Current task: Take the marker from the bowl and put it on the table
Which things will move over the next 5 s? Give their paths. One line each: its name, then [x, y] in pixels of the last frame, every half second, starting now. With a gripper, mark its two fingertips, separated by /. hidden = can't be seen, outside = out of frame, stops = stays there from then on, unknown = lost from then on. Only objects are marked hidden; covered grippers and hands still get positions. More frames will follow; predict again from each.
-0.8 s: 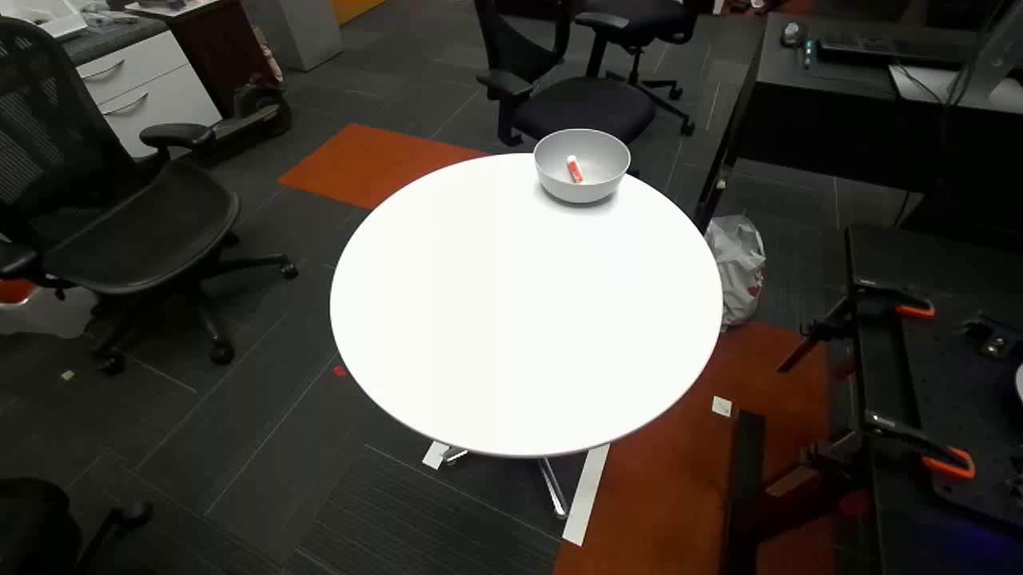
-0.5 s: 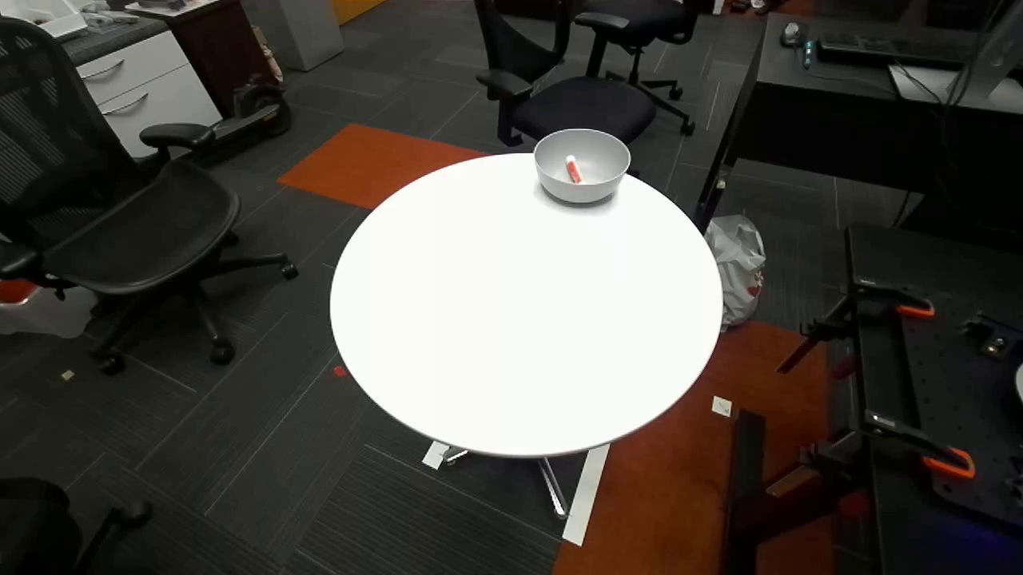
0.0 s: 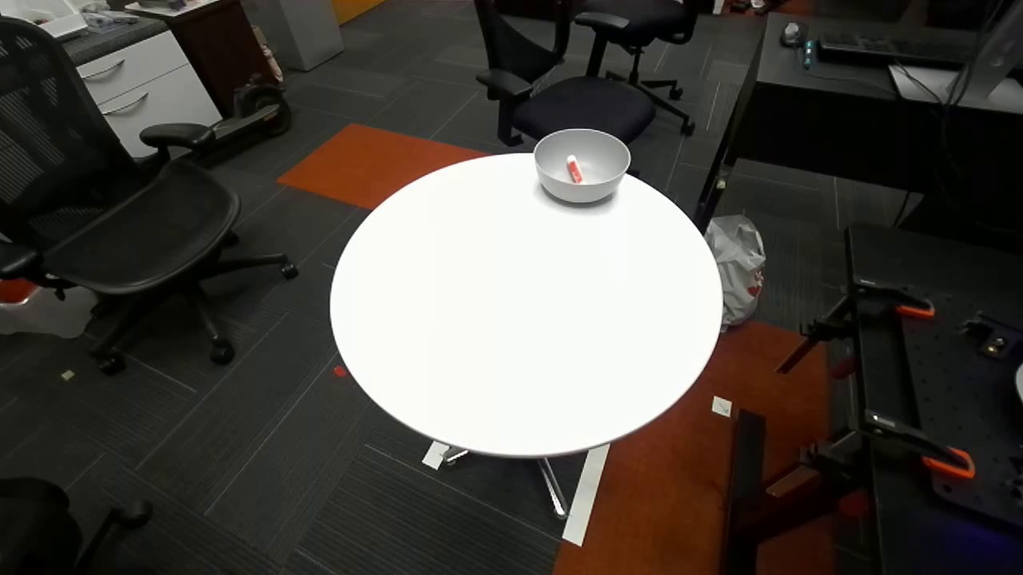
gripper: outside outside outside [639, 48]/[583, 53] [624, 93]/[571, 100] [615, 122]/[564, 130] [616, 136]/[569, 145] [612, 150]/[567, 160] [607, 161]/[563, 172] [590, 173]/[569, 179] [582, 174]/[573, 177]

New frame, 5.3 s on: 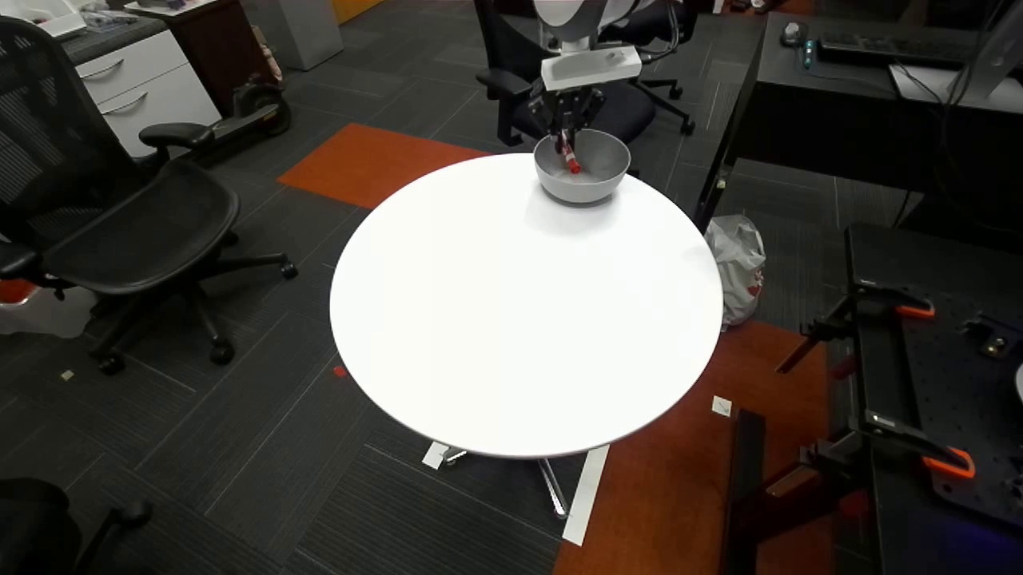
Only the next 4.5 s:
red and white marker: [569, 155] [550, 122] [517, 184] [497, 262] [492, 306] [490, 330] [487, 353] [483, 363] stops
gripper: [570, 150]/[561, 151] [550, 112]/[539, 113] [517, 168]/[504, 168] [490, 252]/[475, 254] [492, 299]/[479, 302] [487, 337]/[474, 341] [484, 346]/[471, 350] [491, 335]/[454, 346] [496, 274]/[432, 287] [516, 219]/[448, 228]

